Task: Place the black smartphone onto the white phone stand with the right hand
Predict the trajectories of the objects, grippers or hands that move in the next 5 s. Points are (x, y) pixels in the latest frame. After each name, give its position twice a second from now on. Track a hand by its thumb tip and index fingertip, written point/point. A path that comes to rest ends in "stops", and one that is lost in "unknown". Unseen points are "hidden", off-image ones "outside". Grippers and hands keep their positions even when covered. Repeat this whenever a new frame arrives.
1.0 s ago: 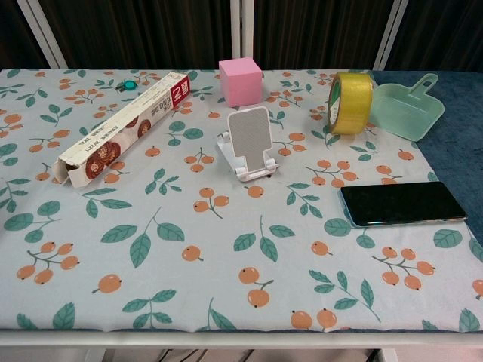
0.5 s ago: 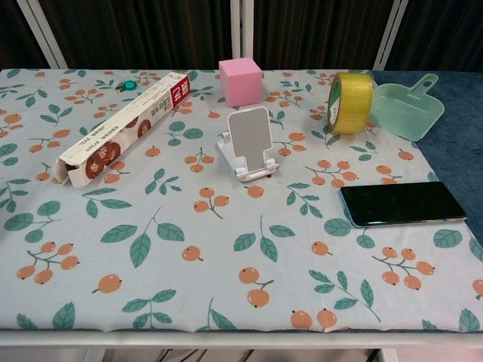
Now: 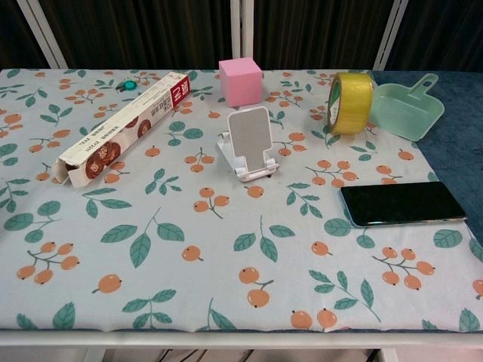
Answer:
black smartphone: (403, 204) (403, 204) (403, 204) (403, 204) (403, 204) (401, 204) (397, 199) (395, 186) (392, 75) (312, 10) (281, 32)
right robot hand: outside (481, 228)/(451, 156) (463, 226)/(411, 158) (433, 226)/(390, 165) (423, 227)/(385, 176) (419, 226)/(386, 183) (417, 221)/(384, 177) (414, 210)/(384, 162) (413, 102)/(377, 43) (354, 9)/(301, 1) (313, 12)/(249, 13)

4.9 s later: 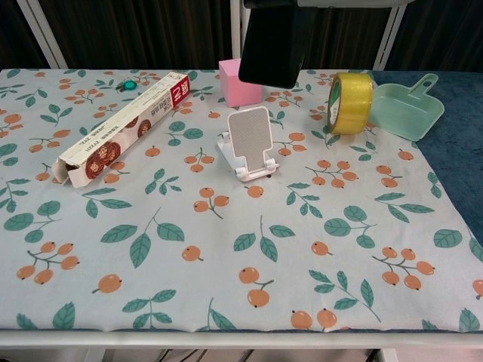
black smartphone: (281, 26) (281, 57) (273, 78) (264, 96) (253, 109) (245, 116) (250, 118) stops
right robot hand: (315, 4)/(249, 3) (308, 44)/(250, 54) (298, 67)/(242, 81) (288, 86)/(234, 102) (278, 98)/(226, 116) (270, 106)/(217, 124) (275, 109)/(221, 126) (277, 109)/(224, 125) (275, 110)/(223, 126) (277, 110)/(222, 126) (282, 103)/(200, 124)

